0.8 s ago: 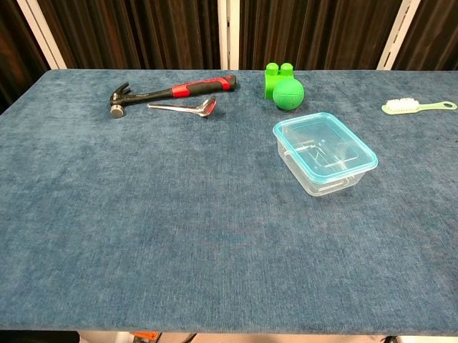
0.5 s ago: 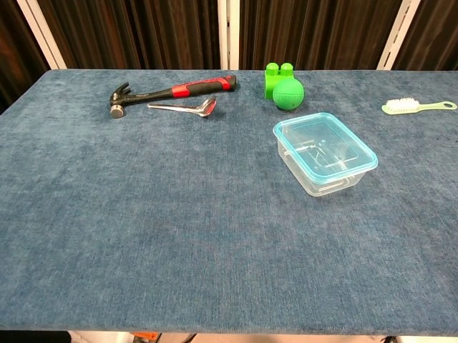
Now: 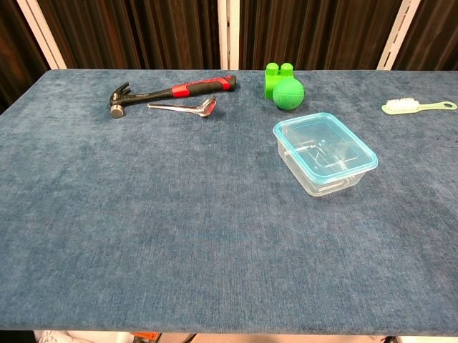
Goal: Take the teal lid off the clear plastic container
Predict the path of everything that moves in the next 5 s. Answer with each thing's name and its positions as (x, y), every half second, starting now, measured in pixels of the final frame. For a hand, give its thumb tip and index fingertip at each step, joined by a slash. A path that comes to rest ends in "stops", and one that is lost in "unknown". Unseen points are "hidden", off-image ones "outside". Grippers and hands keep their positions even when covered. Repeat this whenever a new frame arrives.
teal lid: (325, 146) (325, 146) (325, 146) (292, 169) (286, 174) (257, 170) (236, 166) (228, 165) (228, 165) (230, 164) (236, 163)
clear plastic container: (323, 156) (323, 156) (323, 156) (291, 178) (285, 182) (257, 179) (236, 175) (228, 174) (228, 174) (230, 173) (236, 172)
left robot hand: outside outside outside outside outside outside (49, 166)/(99, 76) (98, 178)/(150, 95) (167, 194)/(219, 120) (195, 197)/(240, 127) (201, 196)/(240, 131)
right robot hand: outside (436, 121)/(394, 89) (381, 138)/(330, 106) (313, 147)/(268, 122) (355, 172)/(313, 110) (315, 182)/(274, 111) (330, 147)/(290, 67) (377, 114)/(343, 20) (414, 111)/(383, 7) (406, 137)/(367, 34) (351, 172)/(305, 74)

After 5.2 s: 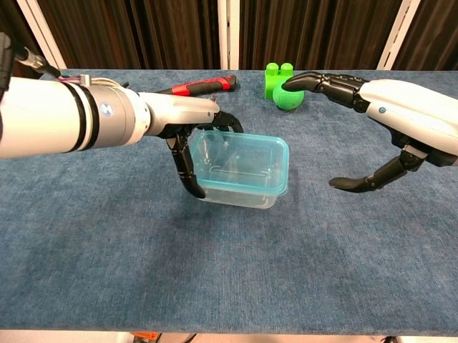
teal lid: (238, 162) (239, 162) (241, 162) (242, 161) (241, 160) (241, 158) (242, 155) (243, 151) (242, 143) (242, 114) (302, 86)
left robot hand: (203, 197)/(240, 133) (205, 197)/(240, 134) (207, 197)/(242, 133) (208, 196)/(243, 133) (207, 196)/(241, 133) (206, 195)/(241, 132) (208, 195)/(242, 131) (208, 194)/(243, 129) (196, 184)/(232, 115) (140, 154)/(168, 79) (51, 129)/(64, 45)
right robot hand: (331, 183)/(283, 86) (306, 194)/(261, 109) (282, 197)/(238, 110) (273, 198)/(228, 110) (276, 194)/(232, 107) (277, 189)/(235, 99) (278, 177)/(238, 92) (276, 166)/(244, 118) (272, 158)/(269, 148) (270, 125)/(268, 114) (329, 95)/(328, 84)

